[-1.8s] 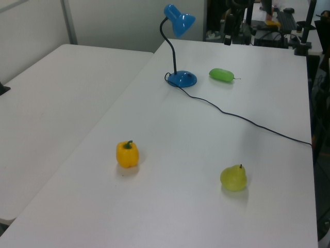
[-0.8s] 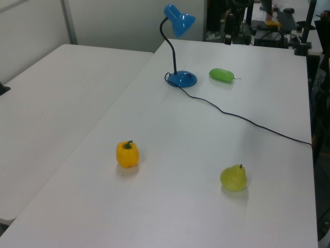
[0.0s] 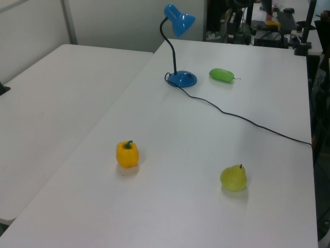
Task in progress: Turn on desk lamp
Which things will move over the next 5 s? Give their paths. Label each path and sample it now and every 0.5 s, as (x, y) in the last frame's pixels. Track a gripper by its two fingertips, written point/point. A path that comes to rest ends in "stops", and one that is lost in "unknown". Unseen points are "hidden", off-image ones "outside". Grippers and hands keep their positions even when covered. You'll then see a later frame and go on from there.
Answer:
gripper: (231, 42)/(230, 43) (231, 45)/(231, 45) (234, 48)/(234, 48) (232, 48)/(232, 48) (218, 56)/(218, 56) (204, 62)/(204, 62) (199, 65)/(199, 65) (196, 67)/(196, 67) (196, 68)/(196, 68) (204, 64)/(204, 64) (207, 62)/(207, 62)

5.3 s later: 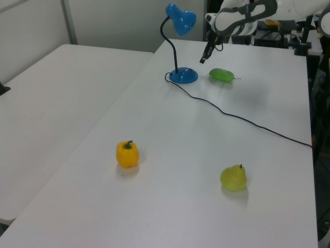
gripper: (202, 63)/(202, 63) (195, 63)/(195, 63) (190, 66)/(190, 66) (189, 67)/(189, 67) (189, 67)/(189, 67) (189, 67)/(189, 67) (189, 67)/(189, 67) (190, 68)/(189, 68) (192, 68)/(192, 68) (200, 69)/(200, 69) (227, 68)/(226, 69)

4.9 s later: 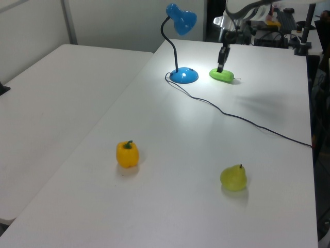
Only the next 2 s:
gripper: (221, 71)/(220, 72) (253, 45)/(249, 52) (258, 23)/(250, 31) (251, 20)/(241, 26) (235, 30)/(228, 38)

